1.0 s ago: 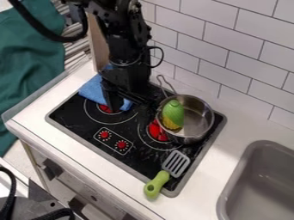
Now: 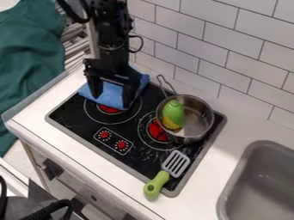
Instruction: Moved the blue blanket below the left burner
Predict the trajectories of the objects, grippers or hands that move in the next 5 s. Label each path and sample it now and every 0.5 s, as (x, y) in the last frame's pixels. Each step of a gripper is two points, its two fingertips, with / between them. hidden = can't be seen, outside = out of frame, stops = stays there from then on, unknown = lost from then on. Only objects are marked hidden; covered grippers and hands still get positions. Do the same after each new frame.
blue folded cloth: (114, 87) (114, 87) (114, 87) (114, 88) (114, 89) (114, 90) (98, 104) (80, 122) (71, 128) stops
black robot gripper: (96, 97)/(127, 107) (103, 88)/(131, 97) (99, 72)/(125, 80) (102, 79)/(128, 86) (102, 88)/(128, 95) (102, 90)/(128, 97) (86, 103)/(112, 111) (66, 119)/(91, 129) (57, 124)/(83, 135) (57, 111)/(83, 123) (62, 91)/(89, 104)

